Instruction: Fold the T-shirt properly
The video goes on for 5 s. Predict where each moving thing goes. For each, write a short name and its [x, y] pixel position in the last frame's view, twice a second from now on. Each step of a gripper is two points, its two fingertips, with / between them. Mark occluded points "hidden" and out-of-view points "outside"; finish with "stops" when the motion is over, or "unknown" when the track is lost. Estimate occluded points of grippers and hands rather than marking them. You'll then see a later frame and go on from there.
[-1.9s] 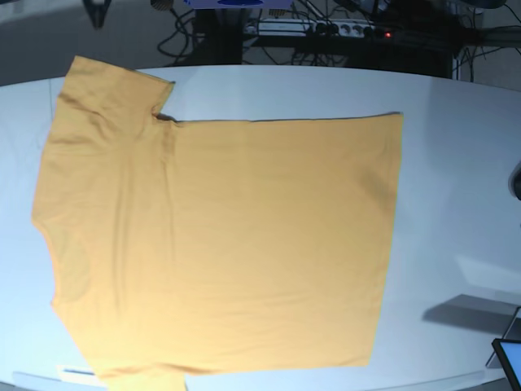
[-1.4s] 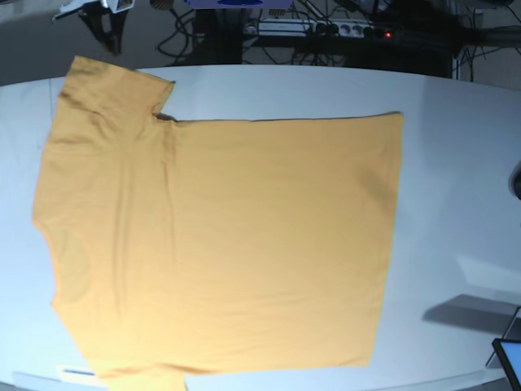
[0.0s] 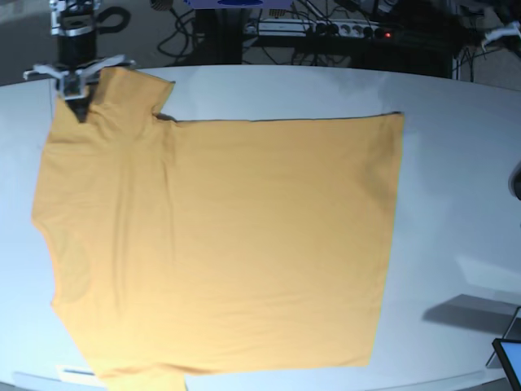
robot's left gripper: outside [486, 114]/[473, 116] [464, 135]/[451, 136] [453, 114]/[441, 113] [464, 99]/[436, 102] [437, 103]/[417, 104] [433, 100]/[413, 101] [414, 114]/[394, 112] [391, 125]/[371, 122] [381, 123]/[380, 123] [391, 118]/[390, 118]
robot's right gripper: [76, 120]/[75, 120] [64, 121]/[63, 121] [51, 125]/[42, 125] [51, 124]/[43, 124] [51, 124]/[43, 124] [52, 121]/[44, 121] [56, 111]/[48, 111] [56, 113]/[48, 113] [56, 113]/[48, 113] [56, 113]/[48, 113] [55, 120]/[47, 120]

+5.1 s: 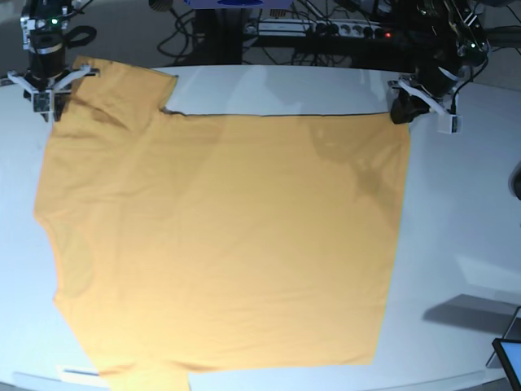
robot's right gripper: [55, 119]/[47, 119] [59, 121]/[39, 121] [18, 98]/outside [40, 93]/[20, 95] [50, 88]/[29, 90] [49, 92]/[28, 94] [61, 130]/[39, 137] [56, 147]/[38, 150] [62, 141]/[38, 142] [67, 119]/[44, 122] [69, 94]/[46, 98]

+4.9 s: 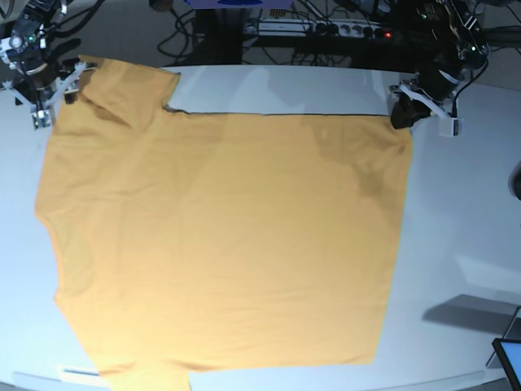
yellow T-shirt: [214, 228] [216, 228] [216, 228] [215, 229] [215, 232] [217, 244] stops
robot's left gripper: [394, 122]/[393, 122] [394, 122]/[393, 122] [394, 122]/[393, 122] [400, 133]/[399, 133] [402, 137]/[401, 137] [411, 158]/[409, 158] [419, 185]/[418, 184] [418, 174]/[417, 174] [417, 169]/[416, 169] stops
robot's right gripper: [68, 100]/[46, 103] [93, 95]/[71, 101] [76, 99]/[75, 99] [61, 110]/[61, 110] [42, 128]/[41, 128] [27, 157]/[26, 158] [25, 191]/[24, 191] [36, 147]/[25, 152] [69, 125]/[57, 131] [72, 126]/[58, 134] [73, 138]/[57, 148]

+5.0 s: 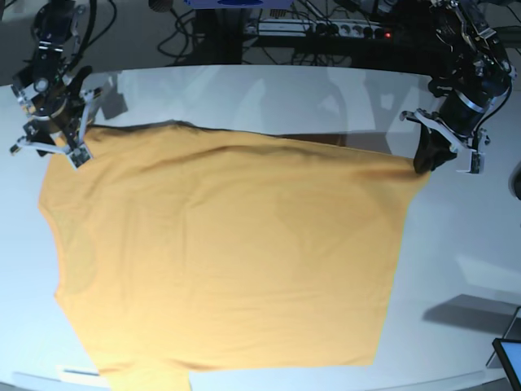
robot's left gripper: [415, 166]/[414, 166] [415, 164]/[414, 164] [415, 163]/[414, 163] [415, 162]/[414, 162] [415, 162]/[414, 162] [415, 161]/[413, 161] [413, 156]/[412, 156] [382, 152]/[380, 152] stops
robot's right gripper: [73, 138]/[57, 148] [77, 127]/[62, 137] [83, 130]/[79, 133] [55, 146]/[55, 146] [62, 130]/[39, 139] [41, 121]/[11, 126] [75, 114]/[47, 124] [102, 160]/[77, 171] [84, 157]/[60, 156] [87, 154]/[64, 151] [74, 141]/[56, 135]

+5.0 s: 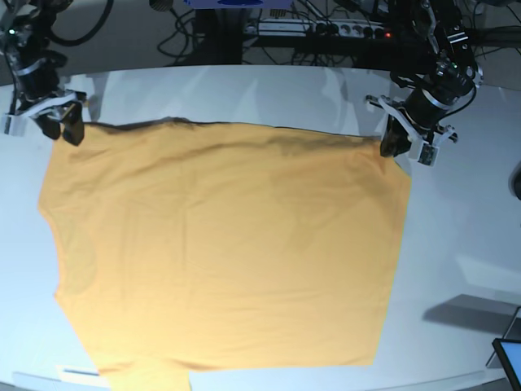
yellow T-shirt: [220, 242] [220, 242] [220, 242] [220, 242] [220, 242] [220, 242] [220, 242] [221, 241] [225, 254] [227, 264] [226, 275]
robot's left gripper: [380, 150]/[379, 149] [380, 150]/[379, 149] [380, 149]/[379, 149] [381, 149]/[380, 149] [381, 149]/[380, 148] [381, 149]/[380, 148] [381, 150]/[379, 149] [386, 157]/[385, 157] [425, 169]/[424, 169] [432, 187]/[431, 186] [445, 206]/[444, 206]
robot's right gripper: [74, 141]/[56, 135] [76, 127]/[62, 119] [87, 132]/[74, 124] [76, 131]/[63, 124] [72, 139]/[59, 131] [75, 139]/[63, 132] [73, 128]/[72, 128] [58, 148]/[57, 148] [59, 181]/[58, 181] [51, 203]/[50, 203] [59, 227]/[58, 228]

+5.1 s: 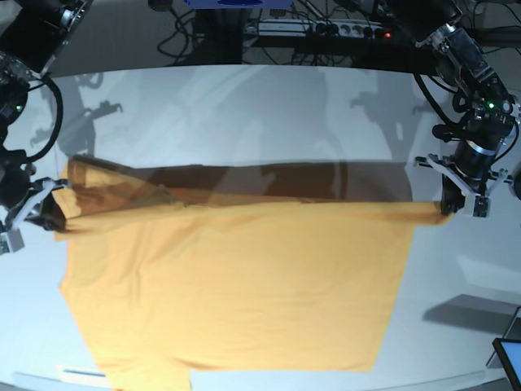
yellow T-shirt: [225, 278] [225, 280] [224, 287] stops
robot's left gripper: [443, 206]/[442, 206] [451, 215]/[450, 215] [458, 233]/[457, 233] [432, 246]/[431, 246] [433, 245]/[432, 245] [419, 263]/[418, 263] [405, 259]/[404, 259] [415, 267]/[414, 267] [415, 274]/[414, 274] [429, 274]/[406, 275] [439, 289]/[415, 288]
robot's right gripper: [60, 226]/[59, 226] [77, 243]/[76, 243] [86, 264]/[85, 264] [85, 258]/[84, 258] [100, 252]/[99, 252] [91, 258]/[90, 258] [110, 262]/[109, 263] [102, 277]/[101, 277] [95, 271]/[94, 271] [106, 261]/[85, 262] [80, 269]/[59, 271]

